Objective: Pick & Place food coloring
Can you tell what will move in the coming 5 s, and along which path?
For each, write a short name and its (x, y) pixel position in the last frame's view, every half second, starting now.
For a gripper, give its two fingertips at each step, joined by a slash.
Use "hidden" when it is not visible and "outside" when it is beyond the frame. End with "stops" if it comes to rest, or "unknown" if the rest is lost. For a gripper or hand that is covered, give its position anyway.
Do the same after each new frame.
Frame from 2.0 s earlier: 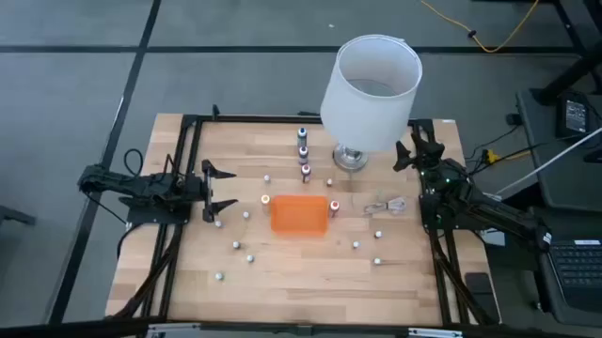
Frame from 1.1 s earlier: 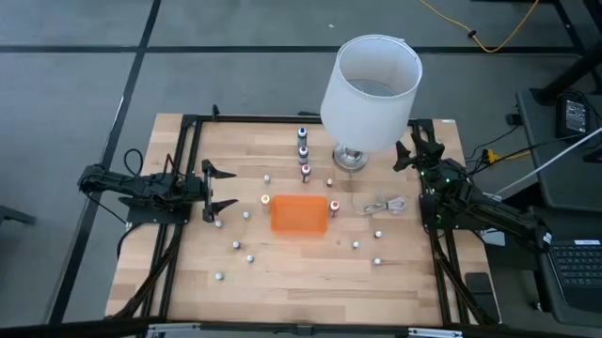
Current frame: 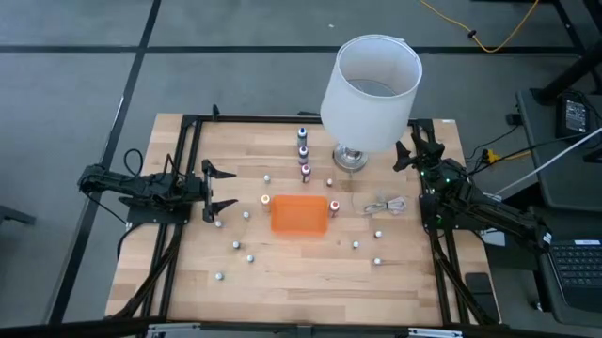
robot's left gripper: (237, 176)/(238, 200) (237, 176)/(238, 200) (237, 176)/(238, 200) (237, 176)/(238, 200) (236, 175)/(238, 199) (236, 176)/(238, 199) (237, 176)/(237, 198) (237, 176)/(238, 199) (233, 168)/(235, 190) (216, 141)/(224, 161) (235, 131)/(253, 141)

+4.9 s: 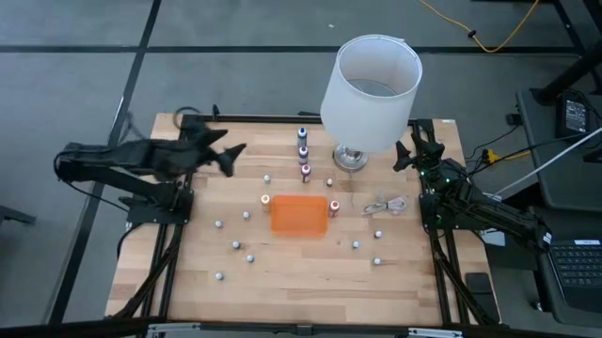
robot's left gripper: (228, 130)/(245, 143) (256, 139)/(275, 144) (257, 146)/(277, 155) (260, 165)/(280, 170) (255, 172)/(275, 176) (257, 177)/(274, 180) (261, 177)/(270, 179) (265, 178)/(270, 179) (273, 174)/(277, 175) (284, 173)/(286, 175) (286, 197)/(287, 201)

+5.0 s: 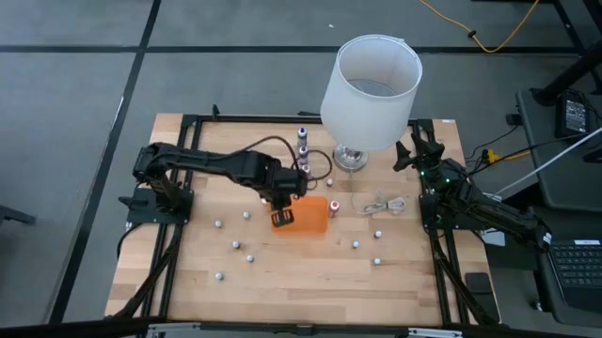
robot's left gripper: (286, 197)/(287, 201) (301, 212)/(301, 216) (316, 217)/(317, 221) (316, 220)/(317, 224) (317, 224)/(317, 227) (317, 223)/(318, 230) (317, 221)/(318, 228) (311, 201)/(315, 212) (270, 171)/(281, 182) (235, 173)/(249, 179) (213, 195)/(227, 198)

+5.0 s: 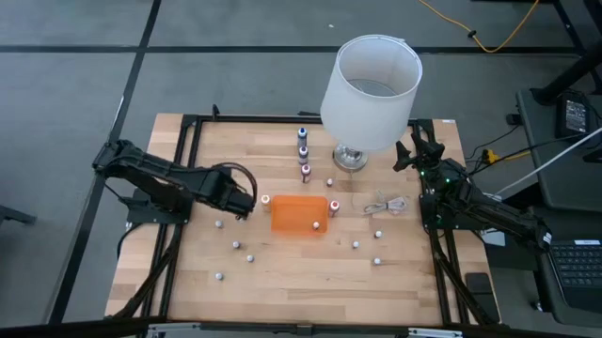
robot's left gripper: (213, 195)/(227, 198) (210, 214)/(223, 217) (212, 222)/(224, 225) (216, 223)/(220, 224) (225, 223)/(228, 225) (242, 209)/(245, 211) (257, 203)/(259, 206) (278, 206)/(279, 210) (281, 210)/(282, 214) (281, 214)/(281, 218) (282, 219)/(282, 223)

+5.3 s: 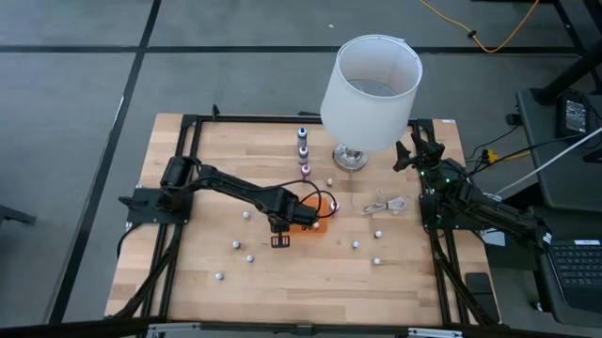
robot's left gripper: (281, 220)/(281, 224) (281, 219)/(281, 223) (280, 221)/(280, 225) (280, 220)/(280, 226) (282, 214)/(282, 224) (280, 207)/(283, 219) (257, 201)/(267, 211) (234, 215)/(246, 222) (212, 242)/(225, 246) (216, 265)/(229, 267) (211, 273)/(224, 275)

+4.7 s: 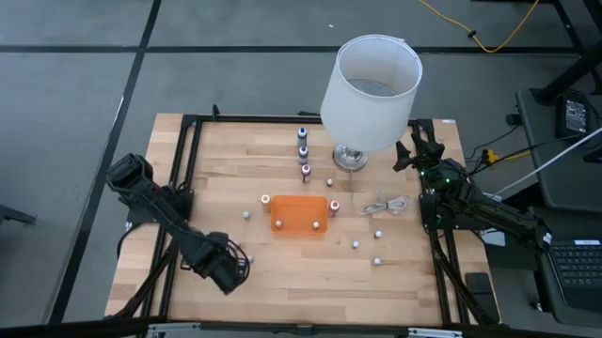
robot's left gripper: (213, 269)/(226, 271) (214, 275)/(226, 277) (217, 275)/(223, 277) (219, 270)/(223, 271) (209, 240)/(212, 243) (215, 215)/(218, 218) (243, 204)/(244, 207) (273, 207)/(274, 211) (286, 217)/(287, 221) (290, 220)/(291, 224) (285, 221)/(286, 225)

